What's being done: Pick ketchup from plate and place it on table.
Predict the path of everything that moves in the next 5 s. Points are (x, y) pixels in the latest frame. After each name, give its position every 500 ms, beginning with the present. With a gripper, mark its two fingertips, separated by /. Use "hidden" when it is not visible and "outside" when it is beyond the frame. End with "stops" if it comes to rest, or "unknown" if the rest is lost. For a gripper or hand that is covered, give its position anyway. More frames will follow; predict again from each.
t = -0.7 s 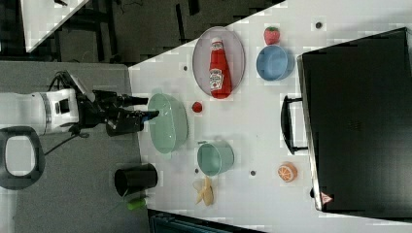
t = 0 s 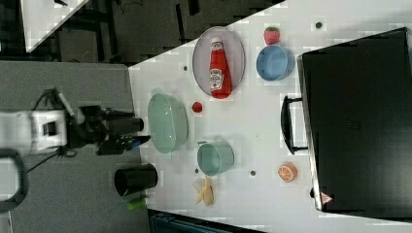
red ketchup bottle: (220, 71) (220, 71) (220, 71) (220, 71) (220, 68) (220, 66) (218, 68) (199, 71) (197, 84) (214, 108) (231, 128)
black robot gripper: (151, 138)/(135, 115) (175, 118)/(163, 101) (200, 98)/(191, 87) (224, 77)/(219, 73) (228, 72)/(223, 69) (231, 68)/(225, 66) (231, 69)/(225, 67) (213, 73)/(207, 70) (212, 87)/(205, 85) (229, 111)/(223, 109) (246, 131)/(240, 131)

